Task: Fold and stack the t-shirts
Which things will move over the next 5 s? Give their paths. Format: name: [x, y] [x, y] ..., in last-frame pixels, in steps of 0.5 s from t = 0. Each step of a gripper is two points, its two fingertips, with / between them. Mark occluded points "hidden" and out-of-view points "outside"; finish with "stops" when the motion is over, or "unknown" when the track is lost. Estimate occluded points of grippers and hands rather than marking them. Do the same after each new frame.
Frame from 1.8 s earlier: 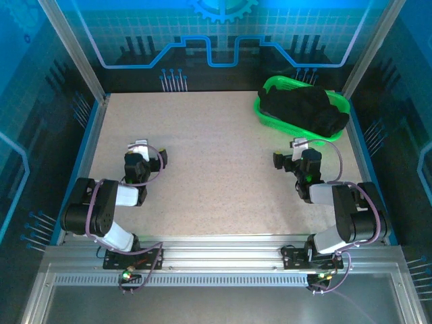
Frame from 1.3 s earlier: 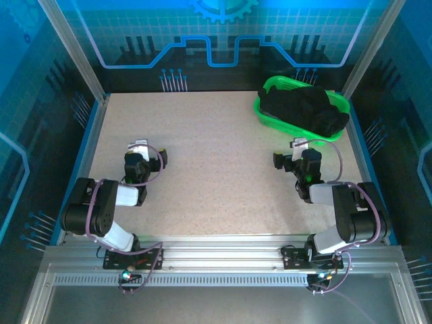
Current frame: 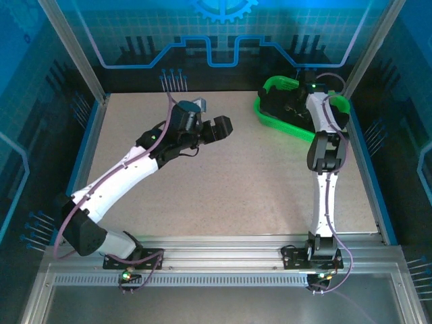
black t-shirt: [304, 110] [303, 110] [298, 86] [253, 119] [209, 152] [209, 152] [207, 151] [203, 153] [201, 153] [200, 152] [217, 138]
green plastic basket: [302, 109] [302, 109] [302, 109] [302, 109] [302, 109] [302, 109] [302, 109] [309, 108] stops
gray t-shirt: hidden hidden hidden hidden [300, 112] [300, 112] [300, 112] [308, 111] stops
robot's left gripper: [209, 132]/[229, 125] [215, 132]/[223, 130] [205, 132]/[213, 129] [160, 135]/[168, 129] [169, 167]/[181, 158] [208, 159]/[223, 150] [196, 161]/[197, 160] [173, 171]/[177, 167] [197, 168]/[206, 155] [196, 166]/[196, 166] [190, 157]/[190, 157]
robot's right gripper: [289, 110]/[302, 118] [294, 108]/[295, 109] [301, 35]/[302, 36] [200, 69]/[201, 70] [212, 127]/[225, 128] [265, 147]/[275, 152] [259, 126]/[267, 130] [266, 127]/[274, 132] [248, 161]/[258, 169] [249, 170]/[250, 171] [245, 151]/[245, 152]

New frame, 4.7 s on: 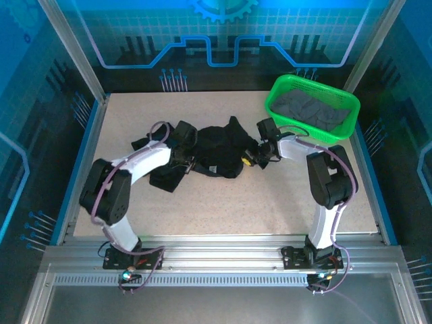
black t-shirt: [198, 152] [229, 129] [260, 105] [263, 107] [225, 146] [211, 158] stops
robot's left gripper: [193, 163]/[193, 163] [191, 140]/[191, 140] [214, 83]/[214, 83] [240, 46]/[240, 46] [156, 105]/[156, 105] [145, 149]/[149, 138] [147, 174]/[156, 161] [166, 168]/[179, 159] [164, 171]/[165, 170] [183, 173]/[198, 167] [209, 178]/[213, 178]
robot's right gripper: [244, 161]/[245, 161] [252, 125]/[253, 125] [289, 58]/[289, 59] outside [222, 69]/[224, 72] [243, 97]/[250, 102] [244, 133]/[253, 136] [257, 183]/[270, 187] [260, 184]/[261, 184] [260, 176]/[271, 178] [263, 179]/[263, 179]

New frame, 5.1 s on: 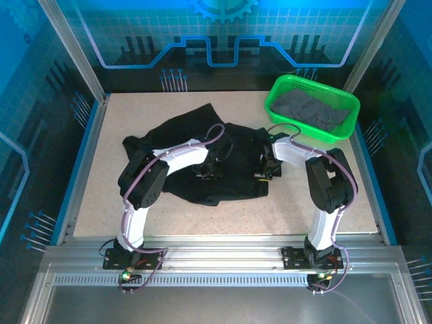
black t-shirt: [209, 158] [204, 155] [208, 157] [209, 153] [209, 153] [209, 153] [209, 151] [211, 155] [213, 158] [217, 158] [221, 157]
robot's left gripper: [210, 178]/[210, 178] [208, 164]/[208, 163] [205, 156]/[205, 156] [201, 138]/[207, 136] [181, 163]/[193, 157] [208, 180]/[218, 172] [202, 173]/[206, 171] [197, 180]/[203, 175] [171, 165]/[178, 157] [133, 163]/[142, 151] [132, 163]/[140, 153]
robot's right gripper: [263, 179]/[263, 179] [268, 159]/[268, 159] [273, 148]/[273, 148] [254, 122]/[265, 124] [264, 163]/[273, 168] [257, 172]/[262, 174] [267, 169]/[267, 169] [275, 179]/[284, 183] [275, 183]/[284, 191] [268, 186]/[272, 189] [293, 172]/[293, 173]

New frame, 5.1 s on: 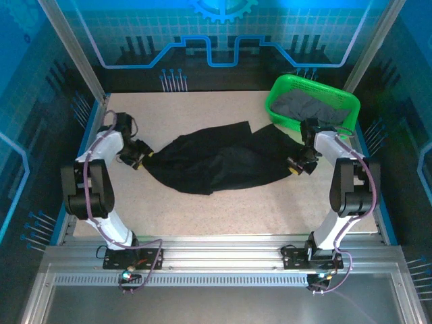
black t-shirt: [222, 157] [223, 157] [224, 157] [223, 158] [222, 160] [220, 156] [219, 139] [217, 122] [197, 127] [192, 120] [189, 65]
robot's left gripper: [142, 165]/[149, 156] [146, 171]/[155, 164] [158, 158]/[158, 158] [142, 193]/[144, 191] [132, 193]/[140, 182] [150, 200]/[157, 192] [154, 177]/[155, 176] [112, 111]/[112, 110] [69, 87]/[69, 86] [107, 75]/[107, 74] [65, 35]/[65, 35]
robot's right gripper: [293, 171]/[294, 172] [292, 173]/[292, 173] [293, 167]/[293, 168] [298, 165]/[299, 165] [298, 168]/[298, 168] [297, 168]/[298, 168] [293, 160]/[294, 161] [308, 94]/[308, 94] [324, 66]/[324, 67] [272, 46]/[272, 46] [295, 38]/[295, 39]

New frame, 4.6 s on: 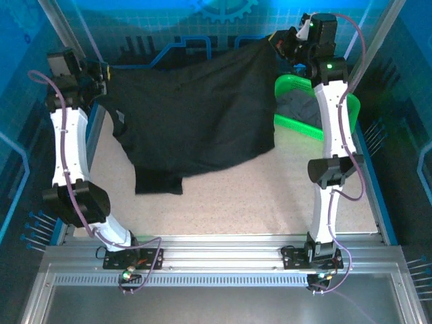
black t-shirt: [192, 117] [188, 52] [186, 131] [186, 136] [186, 136] [192, 143] [196, 148] [196, 148] [196, 148] [195, 150] [193, 152]
green plastic basket: [313, 108] [313, 108] [313, 108] [313, 108] [313, 108] [313, 108] [315, 108] [320, 108] stops
gray t-shirt: [311, 110] [311, 110] [311, 110] [311, 110] [311, 110] [311, 110] [313, 110] [318, 110] stops
robot's left gripper: [106, 68]/[106, 67] [74, 63]/[74, 63] [133, 191]/[135, 176] [147, 208]/[150, 194] [145, 169]/[150, 160] [145, 186]/[150, 178] [141, 179]/[147, 169] [144, 173]/[150, 162] [158, 184]/[166, 174] [177, 198]/[186, 191] [163, 206]/[171, 198]
robot's right gripper: [270, 39]/[270, 40] [300, 48]/[301, 48] [278, 157]/[286, 165] [267, 160]/[276, 165] [262, 150]/[267, 152] [267, 166]/[271, 167] [266, 140]/[273, 143] [251, 110]/[257, 113] [255, 112]/[261, 115] [255, 130]/[260, 133] [251, 135]/[256, 137]

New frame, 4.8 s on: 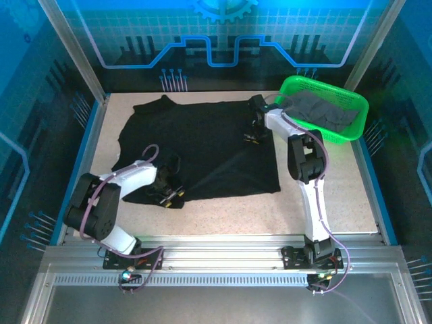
robot's left gripper: [169, 204]/[178, 197] [163, 203]/[173, 195] [174, 189]/[184, 181] [174, 194]/[184, 186] [174, 196]/[184, 188] [174, 194]/[184, 187] [171, 198]/[181, 190] [170, 199]/[179, 192] [144, 191]/[155, 180] [140, 187]/[150, 175] [162, 189]/[170, 179]
robot's right gripper: [249, 140]/[254, 141] [253, 134]/[259, 136] [274, 151]/[284, 157] [268, 182]/[276, 188] [270, 183]/[272, 185] [271, 189]/[273, 191] [276, 183]/[277, 184] [285, 190]/[285, 190] [294, 184]/[303, 188] [274, 184]/[284, 188] [275, 186]/[284, 191]

